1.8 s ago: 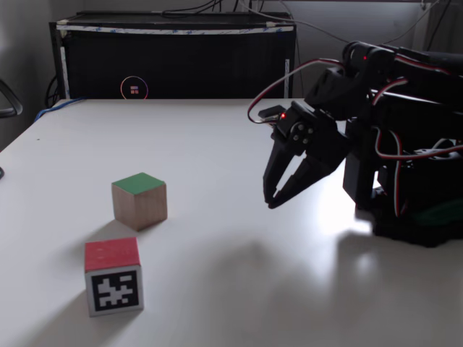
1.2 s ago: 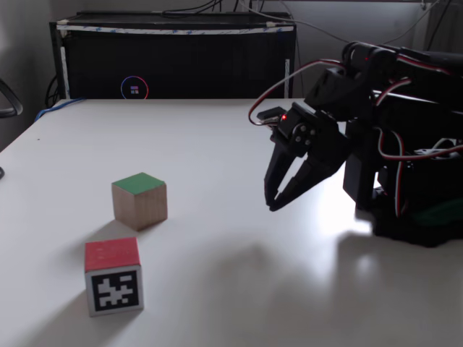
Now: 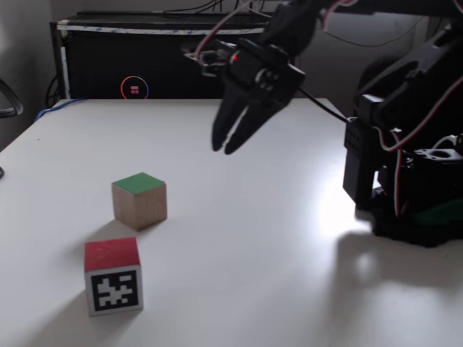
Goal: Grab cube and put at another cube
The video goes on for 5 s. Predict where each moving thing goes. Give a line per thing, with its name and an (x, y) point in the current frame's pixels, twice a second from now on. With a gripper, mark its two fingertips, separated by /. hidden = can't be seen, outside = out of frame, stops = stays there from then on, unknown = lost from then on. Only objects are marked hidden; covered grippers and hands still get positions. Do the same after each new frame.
gripper: (225, 155)/(217, 153) (212, 140)/(189, 139) (207, 139)/(176, 145) (178, 147)/(141, 154) (168, 148)/(125, 155) (157, 149)/(110, 156) (140, 132)/(86, 131) (144, 137)/(90, 141) (147, 154)/(94, 163) (157, 160)/(108, 172) (168, 164)/(121, 179)

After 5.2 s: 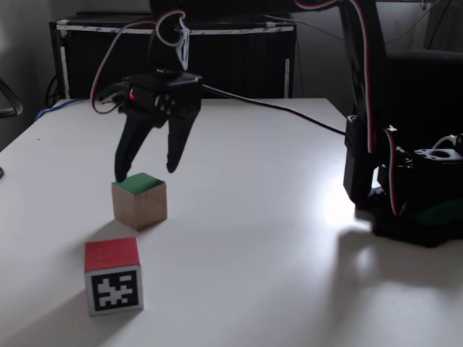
wooden cube with green top: (140, 201) (140, 201) (145, 196) (138, 194) (145, 182) (124, 195) (110, 210) (112, 222) (103, 232) stops
gripper: (169, 173)/(123, 189) (167, 191)/(122, 209) (161, 195)/(131, 205) (154, 194)/(124, 202) (162, 183)/(128, 190) (145, 194)/(106, 203) (131, 207)/(91, 218) (136, 217)/(96, 229) (136, 214)/(73, 234) (201, 130)/(157, 122) (200, 164)/(200, 164)

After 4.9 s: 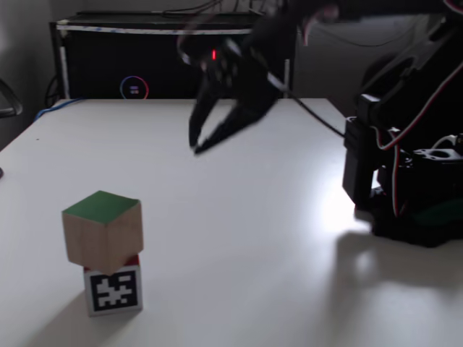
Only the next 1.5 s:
gripper: (194, 154)/(194, 154) (227, 194)/(226, 194) (268, 207)/(268, 207) (271, 207)/(271, 207)

